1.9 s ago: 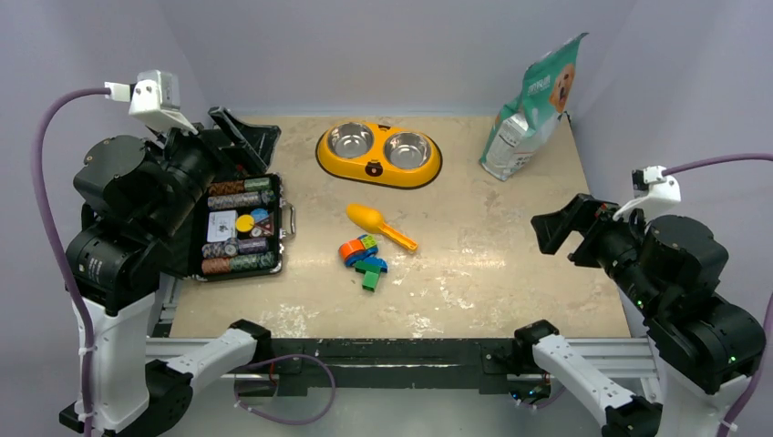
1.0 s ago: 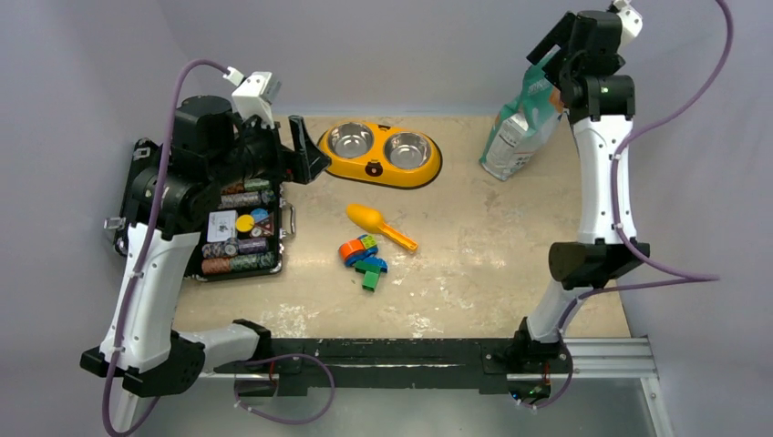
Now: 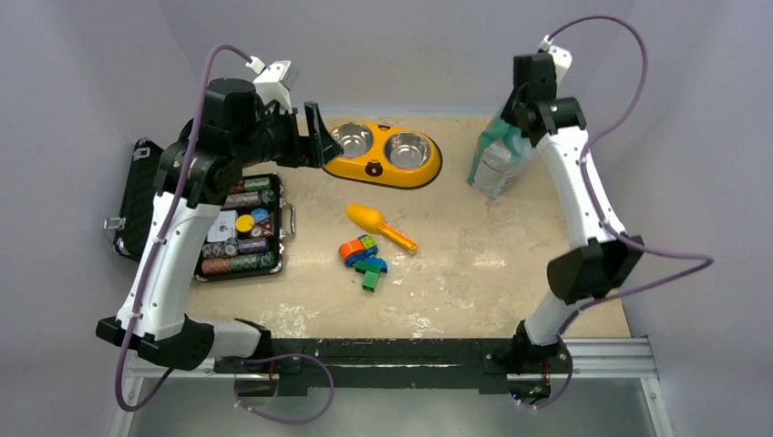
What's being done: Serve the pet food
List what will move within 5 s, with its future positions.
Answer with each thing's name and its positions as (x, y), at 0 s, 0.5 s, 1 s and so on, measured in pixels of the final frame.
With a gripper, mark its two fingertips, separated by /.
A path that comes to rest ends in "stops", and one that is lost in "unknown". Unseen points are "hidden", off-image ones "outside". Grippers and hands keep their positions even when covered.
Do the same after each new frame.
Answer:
green pet food bag: (506, 144) (456, 201) (453, 209) (445, 212) (441, 212) (442, 210) stops
robot's left gripper: (311, 147)/(341, 150) (374, 199)/(391, 193) (419, 205)/(438, 201) (440, 184)/(469, 183) (450, 181)/(456, 181) (450, 182)/(450, 182) (446, 178)/(452, 177) (434, 157)/(441, 157) (429, 164)/(434, 165) (443, 167)/(444, 167) (454, 169)/(454, 169)
robot's right gripper: (517, 115)/(518, 115) (471, 212)/(471, 212) (461, 225)/(462, 225) (451, 224)/(451, 224) (443, 233)/(451, 229) (463, 212)/(474, 208) (434, 209)/(440, 207) (439, 208)/(439, 208) (439, 208)/(439, 208) (445, 202)/(446, 202) (462, 156)/(468, 157)

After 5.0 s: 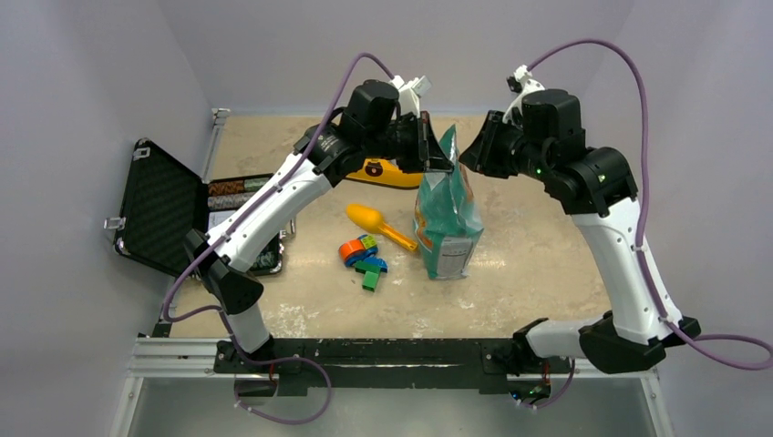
robot's right gripper: (462, 157)/(469, 158) (454, 154)/(459, 155) (460, 159)/(460, 159) (454, 162)/(457, 163) (461, 165)/(462, 165) (475, 160)/(475, 160) (476, 160)/(476, 160) (472, 164)/(472, 164) (465, 173)/(470, 173) (462, 164)/(471, 164) (462, 171)/(471, 171)

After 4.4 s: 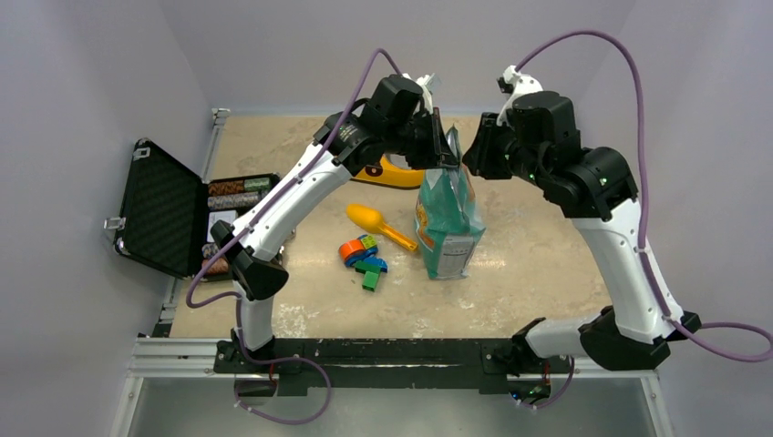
green pet food bag: (451, 209) (449, 209) (447, 210) (446, 210) (452, 214) (462, 216) (489, 224) (512, 236) (509, 242) stops
robot's left gripper: (458, 165)/(458, 165) (456, 165)/(456, 165) (446, 164)/(446, 164) (443, 165)/(443, 165) (437, 165)/(437, 165) (449, 175)/(449, 175) (454, 177)/(465, 179) (357, 220)/(378, 212) (389, 224)/(397, 217) (392, 228)/(397, 222) (392, 238)/(395, 235)
robot's right gripper: (466, 158)/(474, 158) (460, 171)/(468, 171) (461, 175)/(471, 174) (459, 154)/(473, 153) (477, 173)/(478, 173) (505, 172)/(505, 172) (542, 183)/(543, 183) (520, 196)/(521, 196) (518, 205)/(519, 205) stops

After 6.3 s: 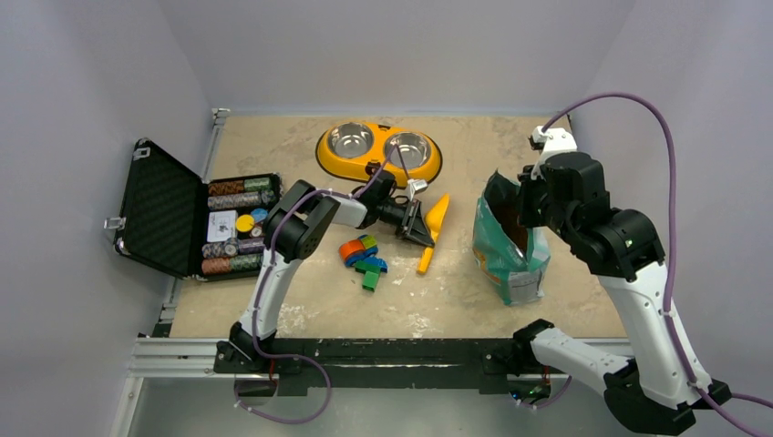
green pet food bag: (511, 240) (511, 240) (511, 240) (509, 242) (506, 243) (504, 245) (507, 244) (499, 237) (490, 234) (486, 235) (483, 238)
yellow plastic scoop: (432, 229) (431, 229) (428, 229) (427, 230) (426, 231) (426, 231) (415, 242) (397, 233) (400, 227) (415, 222) (415, 207)
robot's left gripper: (432, 246)/(433, 245) (430, 248)/(432, 247) (423, 241)/(432, 239) (406, 233)/(422, 236) (407, 241)/(433, 253) (419, 238)/(433, 244) (414, 252)/(421, 255) (380, 255)/(388, 257) (398, 247)/(405, 244) (406, 241)/(414, 237) (410, 219)/(418, 215)
robot's right gripper: (518, 201)/(518, 201) (517, 202)/(518, 202) (518, 203)/(518, 203) (513, 205)/(514, 205) (503, 207)/(503, 207) (504, 213)/(504, 213) (509, 214)/(509, 214) (508, 192)/(509, 192) (477, 184)/(477, 184) stops

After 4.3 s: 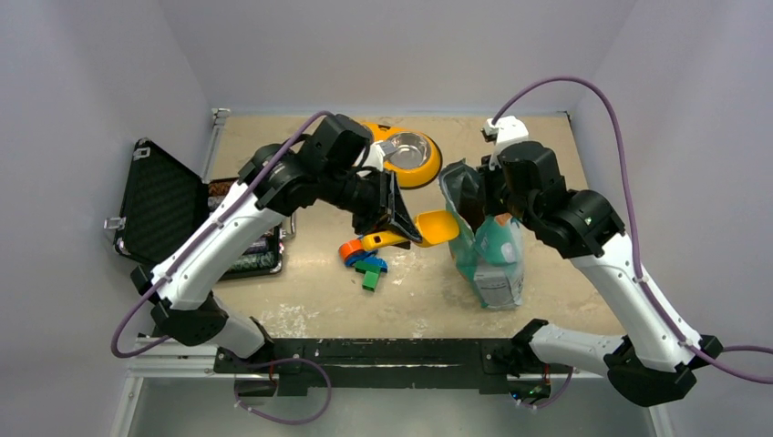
green pet food bag: (486, 235) (486, 235) (478, 243) (449, 262) (456, 267) (495, 273) (495, 273) (493, 273) (509, 274) (511, 268) (510, 266)
yellow plastic scoop: (418, 232) (410, 203) (427, 215) (376, 249) (390, 252) (417, 260) (422, 260) (432, 260) (461, 257) (449, 259) (446, 254)
robot's left gripper: (412, 245)/(420, 240) (403, 220)/(410, 216) (423, 227)/(431, 223) (367, 276)/(374, 272) (395, 267)/(401, 262) (416, 270)/(421, 268) (422, 270)/(428, 266) (429, 273)/(435, 268) (468, 268)/(472, 264) (453, 267)/(455, 265) (440, 263)/(442, 261)
robot's right gripper: (482, 188)/(482, 188) (483, 188)/(483, 188) (471, 192)/(471, 192) (401, 226)/(401, 226) (404, 229)/(405, 229) (451, 235)/(451, 235) (447, 241)/(447, 241) (444, 239)/(444, 239) (463, 237)/(464, 237) (477, 240)/(478, 240) (483, 237)/(483, 237)

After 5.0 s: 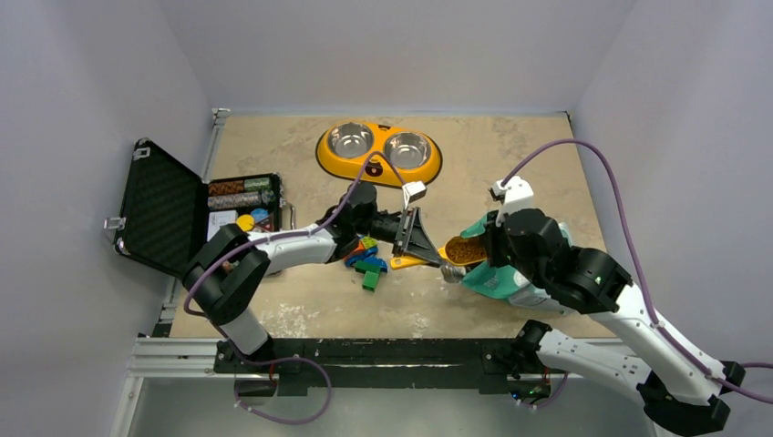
yellow plastic scoop: (446, 254) (434, 257) (414, 249) (414, 181) (406, 149) (390, 158) (385, 154) (378, 152) (379, 153) (386, 161) (389, 229)
portion of brown kibble: (467, 250) (451, 255) (431, 245) (430, 174) (420, 143) (403, 152) stops
robot's left gripper: (440, 263)/(441, 260) (420, 268)/(422, 266) (400, 266)/(400, 264) (403, 195)/(404, 192) (399, 158)/(401, 152) (387, 168)/(390, 162) (382, 163)/(385, 157) (381, 160)/(385, 153) (386, 163)/(390, 156) (381, 172)/(387, 167) (372, 253)/(377, 251)
robot's right gripper: (483, 236)/(484, 236) (490, 236)/(490, 235) (495, 236)/(496, 236) (501, 237)/(501, 237) (513, 238)/(513, 238) (520, 241)/(521, 241) (522, 241)/(522, 241) (517, 242)/(517, 242) (513, 242)/(513, 242) (494, 241)/(494, 240) (472, 227)/(472, 226)

